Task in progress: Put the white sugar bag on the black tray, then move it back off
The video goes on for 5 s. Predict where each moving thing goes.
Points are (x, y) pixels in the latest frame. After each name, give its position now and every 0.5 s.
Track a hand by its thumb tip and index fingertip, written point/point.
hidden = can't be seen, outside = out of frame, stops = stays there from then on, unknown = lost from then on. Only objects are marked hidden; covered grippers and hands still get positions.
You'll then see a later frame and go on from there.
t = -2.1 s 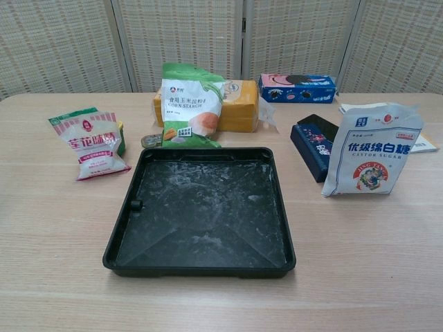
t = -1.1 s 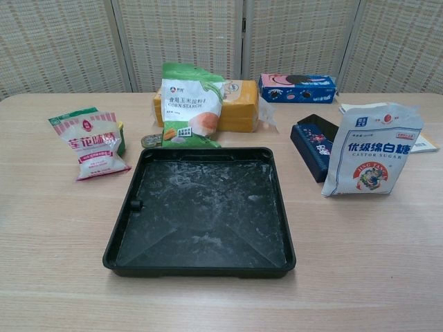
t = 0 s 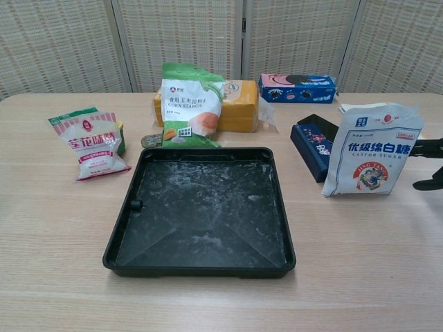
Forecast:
white sugar bag: (372, 150) (376, 163) (371, 170) (369, 177) (372, 189) (345, 193) (306, 193) (293, 196) stops
black and silver robot hand: (414, 185)/(393, 152) (391, 187)/(389, 158) (376, 185)/(372, 166) (378, 190)/(361, 174) (381, 197)/(355, 182) (366, 191)/(331, 169) (348, 175)/(305, 143) (374, 167)/(322, 128) (421, 207)/(372, 137) (399, 213)/(367, 147) (367, 212)/(340, 155)

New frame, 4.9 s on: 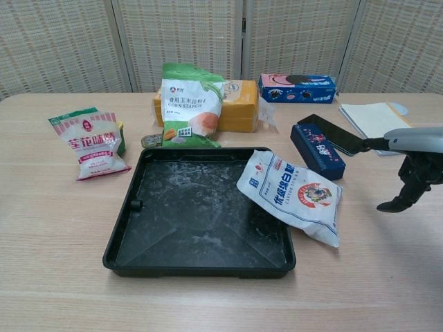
white sugar bag: (293, 196) (293, 196) (292, 198) (287, 192) (300, 187) (298, 161) (290, 143) (290, 142) (311, 140) (313, 145) (314, 141)
black and silver robot hand: (377, 208)/(347, 150) (327, 227)/(309, 172) (319, 229)/(309, 175) (306, 222)/(299, 169) (312, 212)/(305, 170) (320, 181)/(304, 141) (323, 156)/(291, 119) (329, 146)/(284, 117) (345, 142)/(300, 118) (343, 146)/(302, 123) (343, 142)/(303, 120)

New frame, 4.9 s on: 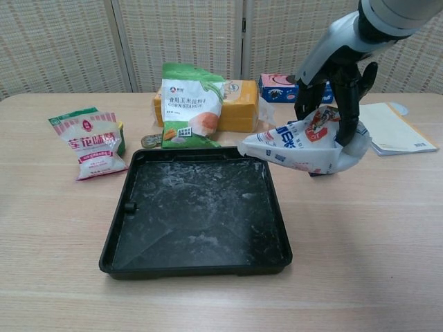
white sugar bag: (310, 142) (328, 136) (325, 141) (312, 141) (306, 150) (305, 120) (352, 95) (442, 102) (442, 131) (410, 150) (390, 160)
black and silver robot hand: (340, 143)/(300, 121) (354, 135)/(313, 116) (351, 140)/(311, 120) (337, 141)/(299, 119) (336, 161)/(303, 126) (335, 147)/(317, 96) (360, 129)/(353, 72) outside outside (428, 171)/(428, 133) (406, 181)/(403, 142)

